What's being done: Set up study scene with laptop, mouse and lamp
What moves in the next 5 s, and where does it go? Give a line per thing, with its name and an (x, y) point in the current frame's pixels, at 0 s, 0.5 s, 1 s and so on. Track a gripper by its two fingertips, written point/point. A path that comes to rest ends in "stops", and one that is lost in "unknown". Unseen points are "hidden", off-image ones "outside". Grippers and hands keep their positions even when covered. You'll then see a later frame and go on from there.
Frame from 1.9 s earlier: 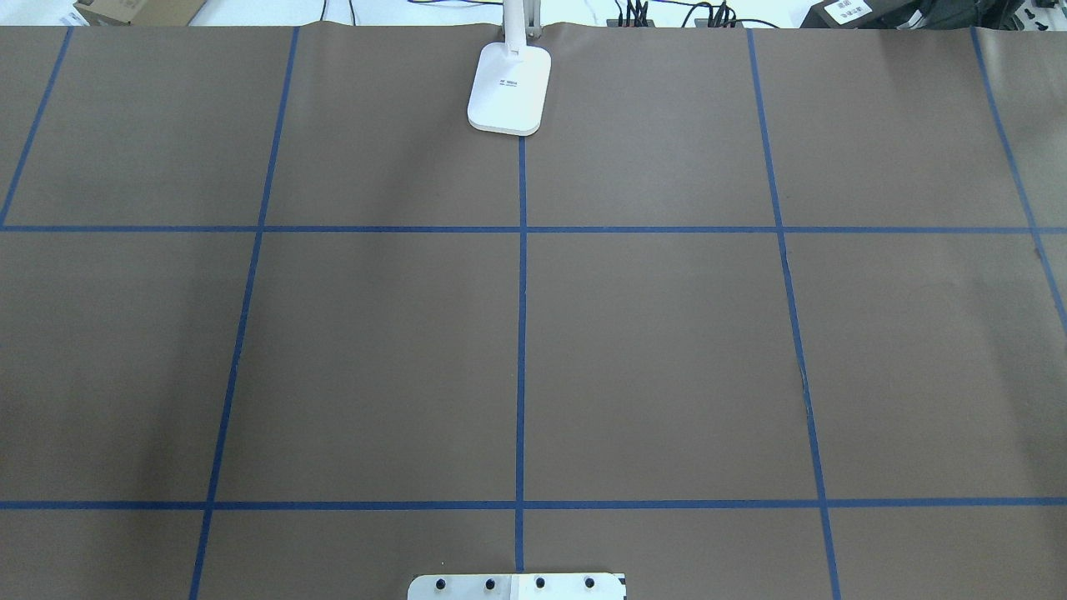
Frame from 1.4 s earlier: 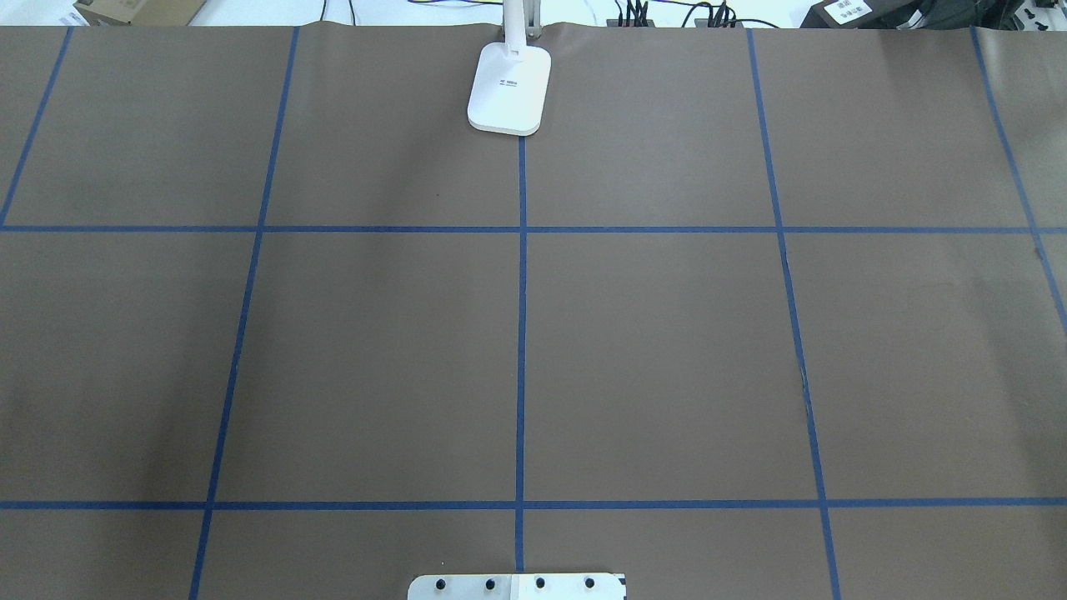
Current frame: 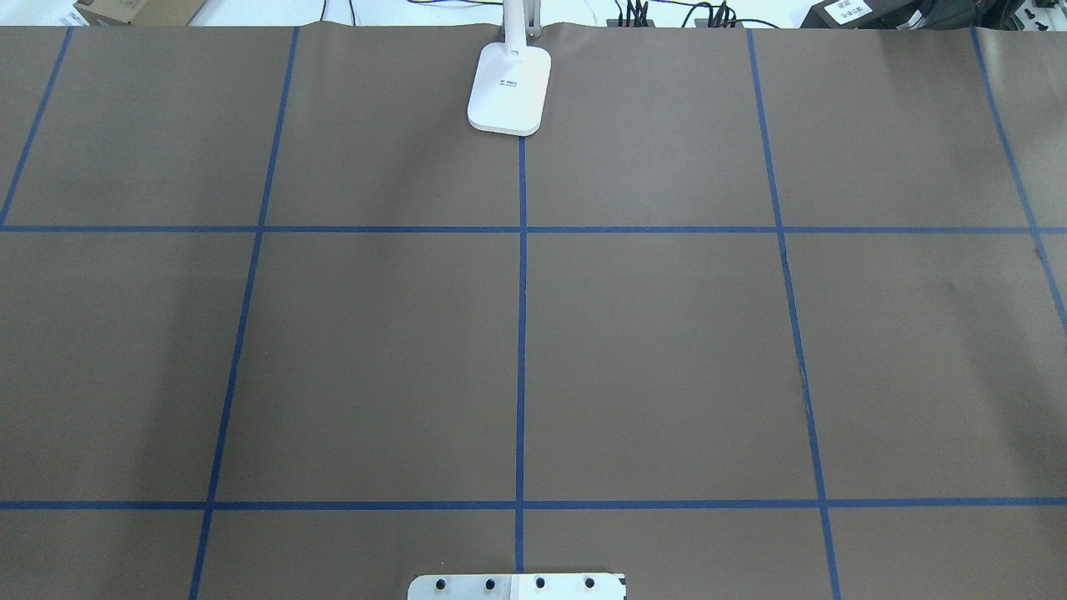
grey open laptop: hidden hidden hidden hidden hidden hidden hidden hidden hidden (142, 187) (273, 230)
robot's left gripper: outside outside outside outside outside outside outside outside outside (12, 58)/(14, 54) (197, 112)/(198, 108)

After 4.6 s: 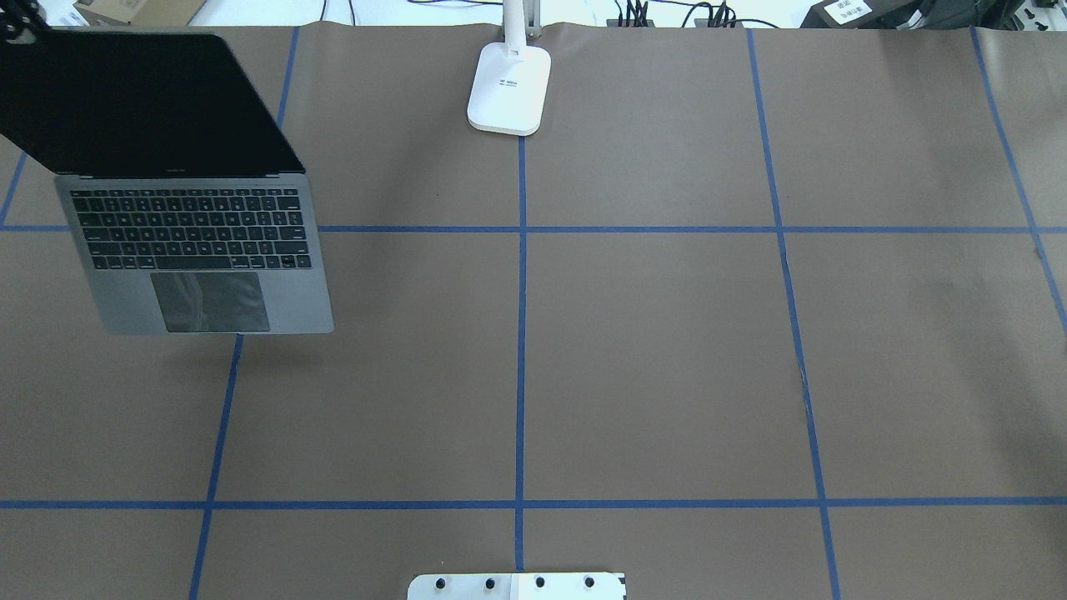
grey open laptop: (173, 178) (289, 236) (364, 263) (381, 257) (395, 242) (401, 234) stops
robot's left gripper: (49, 59)/(51, 56) (226, 124)/(227, 121) (323, 150)/(324, 147) (352, 139)/(353, 137) (366, 128)/(367, 125) (369, 123)/(369, 120) (373, 126)/(374, 122) (356, 142)/(367, 93) (244, 138)/(272, 76) (117, 196)/(177, 143) (66, 224)/(142, 190)

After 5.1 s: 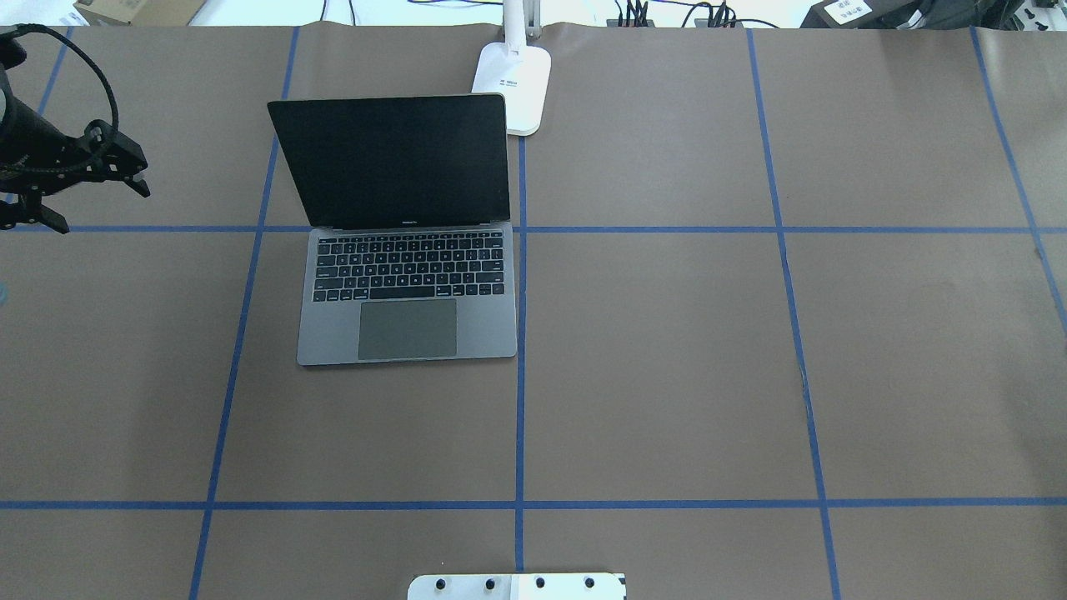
robot's left gripper: (66, 224)/(142, 191) (72, 225)/(147, 194) (92, 240)/(167, 213) (100, 241)/(175, 214) (107, 241)/(182, 215) stops

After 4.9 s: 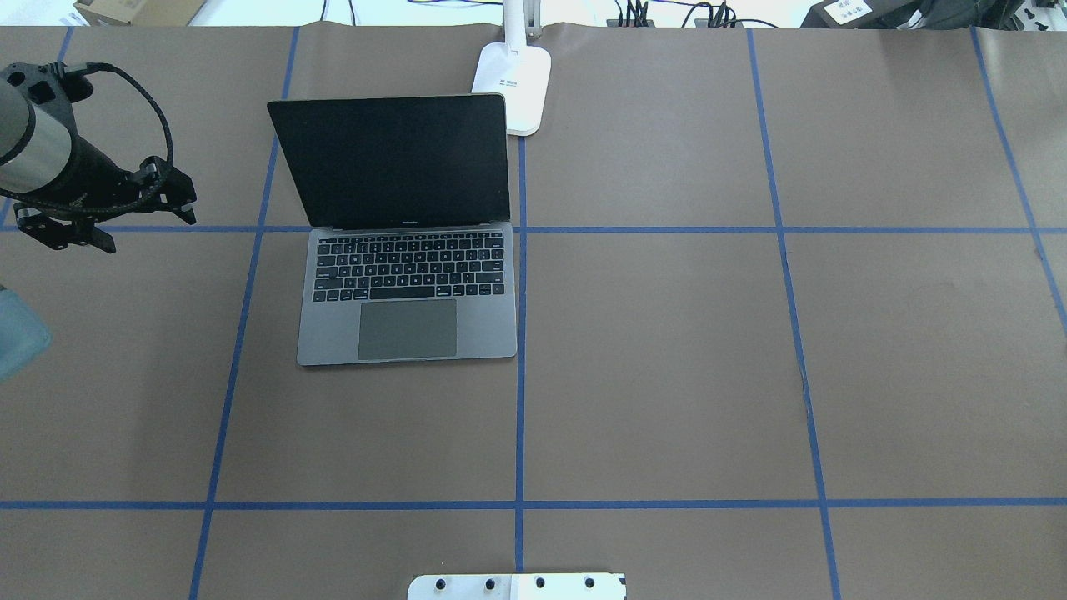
black mouse pad: hidden hidden hidden hidden hidden hidden hidden (1055, 425) (970, 340) (824, 324) (726, 320)
robot's left gripper: (114, 243)/(189, 218) (114, 243)/(189, 218) (114, 243)/(189, 217) (114, 242)/(189, 217) (115, 242)/(189, 216) (114, 241)/(189, 215) (111, 241)/(186, 216) (99, 240)/(174, 215) (10, 247)/(92, 237) outside outside
robot's right gripper: outside outside outside outside outside outside outside outside (992, 293)/(992, 293) (827, 276)/(827, 276) (715, 278)/(715, 278)

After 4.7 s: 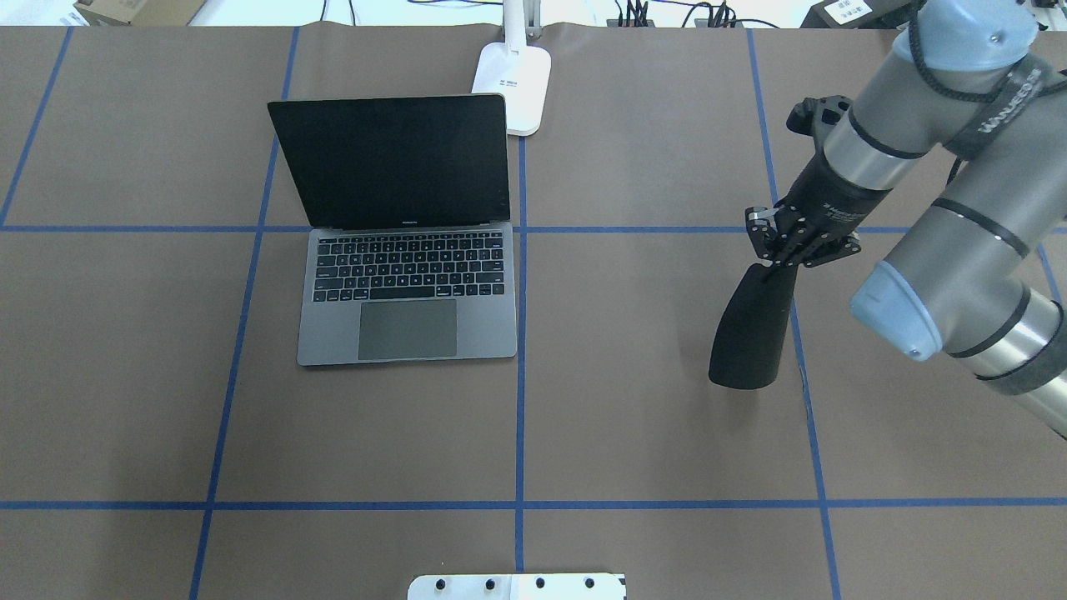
black mouse pad: (754, 327) (702, 314) (651, 302) (613, 293) (605, 294) stops
robot's right gripper: (764, 278)/(764, 278) (665, 270)/(665, 270) (606, 255)/(606, 255) (581, 246)/(582, 246) (571, 247)/(571, 247) (559, 244)/(575, 247) (531, 208)/(585, 218) (509, 146)/(568, 159) (560, 136)/(619, 153) (666, 168)/(734, 188) (786, 217)/(863, 224)

